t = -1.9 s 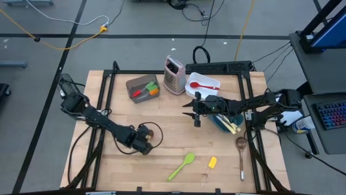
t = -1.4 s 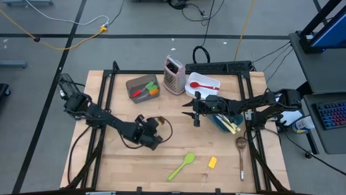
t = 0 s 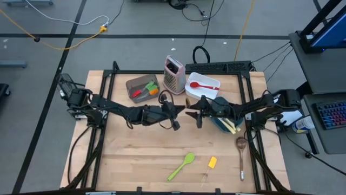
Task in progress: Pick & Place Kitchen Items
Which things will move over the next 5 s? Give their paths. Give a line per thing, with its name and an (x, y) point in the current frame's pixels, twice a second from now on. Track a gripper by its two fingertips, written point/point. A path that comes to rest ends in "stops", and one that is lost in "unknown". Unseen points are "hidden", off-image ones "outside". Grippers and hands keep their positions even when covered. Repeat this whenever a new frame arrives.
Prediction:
small light wooden spoon: (187, 107) (189, 107) (190, 108) (190, 108) (189, 109) (187, 107) (193, 101) (201, 93) (205, 86) (207, 84) (205, 91)
robot's left gripper: (185, 106)/(185, 106) (187, 107)/(188, 107) (187, 107)/(187, 107) (187, 107)/(187, 108) (187, 108)/(187, 108) (185, 105)/(185, 105) (184, 101)/(184, 101) stops
robot's right gripper: (185, 112)/(186, 108) (182, 113)/(183, 108) (177, 116)/(178, 111) (177, 114)/(178, 110) (177, 113)/(177, 112) (184, 111)/(184, 110) (189, 108)/(189, 107) (201, 96)/(201, 95) (207, 88)/(208, 88) (209, 86)/(210, 86) (208, 89)/(209, 88)

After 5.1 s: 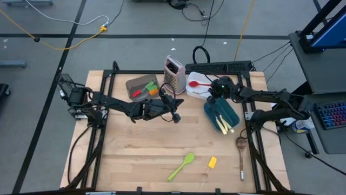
robot's left gripper: (184, 99)/(184, 100) (184, 99)/(184, 100) (183, 100)/(183, 101) (185, 108)/(185, 109) (184, 111)/(185, 112) (184, 113)/(185, 119) (183, 125)/(184, 131) (181, 137)/(182, 144) (178, 149)/(177, 156) (178, 163)/(178, 170) (184, 166)/(185, 173)
robot's right gripper: (208, 89)/(209, 88) (204, 86)/(205, 84) (196, 96)/(198, 92) (191, 112)/(191, 107) (190, 120)/(189, 114) (190, 124)/(189, 117) (189, 130)/(188, 124) (187, 144)/(186, 137) (190, 153)/(189, 147) stops

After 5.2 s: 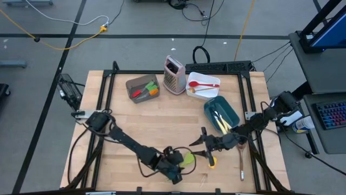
green silicone spoon: (183, 165) (183, 165) (182, 155) (181, 146) (177, 132) (187, 114) (194, 102) (197, 101) (199, 101) (197, 102) (193, 105)
robot's left gripper: (183, 163)/(185, 169) (182, 161)/(184, 167) (181, 152)/(181, 153) (182, 146)/(182, 147) (179, 131)/(179, 131) (188, 112)/(188, 113) (199, 99)/(199, 100) (199, 99)/(200, 100) (202, 98)/(203, 99) (200, 100)/(200, 102) (197, 103)/(197, 104)
robot's right gripper: (191, 153)/(190, 146) (192, 155)/(191, 149) (192, 155)/(191, 149) (192, 156)/(191, 150) (192, 156)/(191, 150) (194, 157)/(194, 150) (192, 151)/(192, 144) (195, 122)/(199, 117) (196, 112)/(201, 107) (202, 113)/(205, 109) (209, 115)/(211, 109)

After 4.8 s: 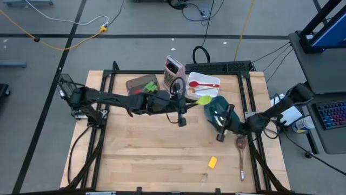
green silicone spoon: (195, 103) (190, 107) (191, 108) (192, 108) (194, 105) (199, 98) (204, 89) (207, 85) stops
robot's left gripper: (197, 101)/(198, 102) (193, 105)/(193, 106) (192, 106)/(192, 108) (192, 107)/(193, 109) (192, 106)/(192, 107) (188, 104)/(188, 105) (182, 95)/(183, 96) (180, 93)/(180, 94) stops
robot's right gripper: (208, 119)/(210, 114) (206, 116)/(206, 110) (188, 114)/(189, 109) (182, 113)/(183, 108) (190, 106)/(191, 104) (206, 92)/(207, 90) (216, 86)/(216, 85) (214, 86)/(214, 86) (217, 86)/(217, 85) (216, 86)/(216, 85) (216, 83)/(216, 82)

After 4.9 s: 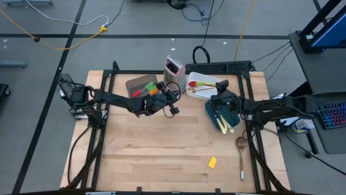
robot's right gripper: (216, 84)/(216, 83) (213, 85)/(213, 84) (214, 85)/(215, 82) (210, 86)/(211, 82) (201, 99)/(203, 94) (197, 118)/(198, 112) (201, 132)/(202, 125) (217, 144)/(221, 141) (237, 157)/(245, 157) (239, 157)/(247, 157) (240, 155)/(244, 154)

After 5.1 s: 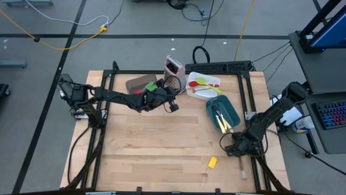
dark wooden spoon: (240, 155) (231, 152) (221, 148) (208, 134) (202, 102) (206, 81) (208, 84) (206, 85) (204, 85) stops
robot's left gripper: (179, 89)/(179, 90) (179, 90)/(179, 91) (179, 91)/(180, 92) (180, 92)/(180, 93) (181, 98)/(182, 98) stops
robot's right gripper: (241, 154)/(243, 154) (233, 156)/(234, 156) (222, 152)/(223, 152) (208, 137)/(208, 137) (197, 99)/(198, 98) (206, 79)/(206, 79) (210, 86)/(210, 85) (204, 86)/(204, 84) (204, 85)/(204, 80) (202, 88)/(202, 81) (202, 88)/(204, 81)

